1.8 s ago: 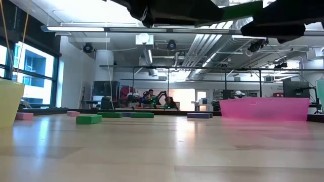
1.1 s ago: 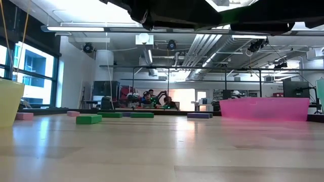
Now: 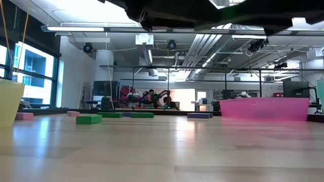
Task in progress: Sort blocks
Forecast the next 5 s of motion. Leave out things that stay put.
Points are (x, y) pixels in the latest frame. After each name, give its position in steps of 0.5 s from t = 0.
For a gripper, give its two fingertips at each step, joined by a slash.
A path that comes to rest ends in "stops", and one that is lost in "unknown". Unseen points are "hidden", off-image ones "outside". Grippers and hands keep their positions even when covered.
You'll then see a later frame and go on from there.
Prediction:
green block: (230, 14) (248, 57) hidden hidden hidden hidden hidden hidden hidden hidden hidden
robot's left gripper: (213, 26)/(219, 21) (203, 46)/(214, 40) (203, 46)/(214, 41) (203, 46)/(214, 40) (202, 48)/(212, 42) (200, 51)/(210, 46) (200, 51)/(210, 46) (201, 50)/(211, 43) (198, 44)/(209, 38) (166, 24)/(178, 17) (164, 22)/(176, 15)
robot's right gripper: (239, 14)/(234, 19) (260, 63)/(260, 65) (267, 75)/(270, 74) (254, 93)/(256, 92) (255, 105)/(259, 103) (251, 106)/(258, 102) (241, 75)/(248, 74) (243, 34)/(242, 44) (248, 45)/(241, 57) (225, 27)/(227, 39) (194, 79)/(199, 82)

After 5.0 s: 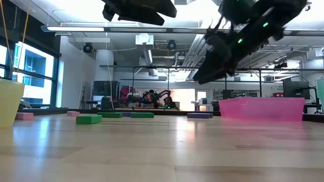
purple block: (198, 116) (198, 116) (195, 116) (196, 118) (196, 118) (196, 95) (237, 54) hidden hidden hidden hidden
robot's left gripper: (164, 22)/(176, 15) (164, 21)/(175, 14) (162, 18)/(173, 10) (162, 18)/(173, 10) (160, 17)/(171, 9) (161, 18)/(171, 10) (186, 0)/outside outside outside outside outside
robot's right gripper: (194, 79)/(199, 82) (198, 110)/(204, 109) (198, 115)/(203, 115) (199, 111)/(200, 109) (199, 124)/(200, 121) (205, 126)/(205, 126) (219, 31)/(216, 37) outside outside outside outside

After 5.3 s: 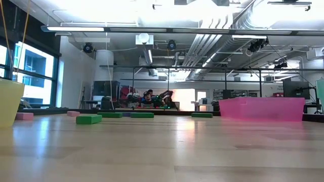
robot's left gripper: outside outside outside outside outside outside outside (135, 24)/(145, 17) (149, 26)/(159, 20) (148, 27)/(157, 21) (148, 27)/(157, 22)
robot's right gripper: outside outside outside outside outside outside outside outside (267, 29)/(258, 35) outside/(319, 90) outside

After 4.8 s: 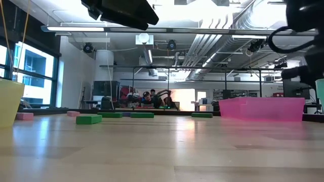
green block: hidden hidden hidden hidden (323, 128) (321, 128) (311, 123) (301, 118) (266, 60) hidden hidden
robot's right gripper: outside outside outside outside (295, 106)/(295, 106) outside/(316, 120) outside (309, 122)/(301, 120) (264, 63)/(261, 62) (240, 82)/(242, 82) (246, 109)/(250, 109)

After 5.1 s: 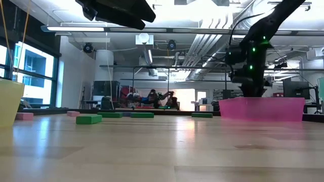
green block: (89, 119) (89, 119) (89, 119) (89, 119) (89, 119) (89, 119) (89, 119) (90, 119) (91, 119) (146, 100) (170, 70)
robot's left gripper: (145, 27)/(154, 20) (146, 61)/(155, 61) (147, 81)/(155, 84) (134, 57)/(141, 57) (127, 58)/(134, 59) (118, 45)/(127, 37) (91, 91)/(102, 82) (82, 107)/(96, 107) (84, 123)/(96, 126) (136, 105)/(140, 105) (162, 77)/(166, 75)
robot's right gripper: (247, 107)/(252, 107) (234, 62)/(237, 64) (214, 39)/(213, 44) (199, 39)/(201, 40) (187, 51)/(190, 52) (189, 42)/(190, 45) (197, 34)/(196, 40) (196, 36)/(196, 42) (196, 41)/(197, 46) (186, 75)/(186, 80) (181, 59)/(177, 70)

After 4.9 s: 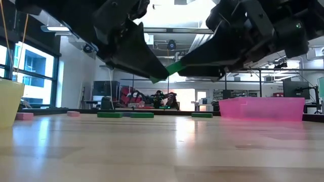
green block: (169, 71) (173, 65) (181, 71) hidden hidden hidden hidden hidden hidden hidden hidden
robot's left gripper: (161, 78)/(165, 77) (166, 74)/(169, 72) (164, 76)/(169, 73) (162, 78)/(169, 74) (165, 80)/(172, 77) (162, 79)/(169, 75) (152, 83)/(160, 79) (77, 71)/(83, 71) (35, 82)/(39, 86) (13, 98)/(21, 102) (0, 114)/(8, 119)
robot's right gripper: (182, 64)/(178, 74) (183, 54)/(178, 62) (186, 62)/(185, 66) (238, 76)/(241, 76) (252, 100)/(255, 100) (250, 108)/(255, 106) (242, 78)/(247, 79) (219, 40)/(223, 45) (195, 38)/(198, 47) (191, 40)/(194, 49) (192, 40)/(194, 49)

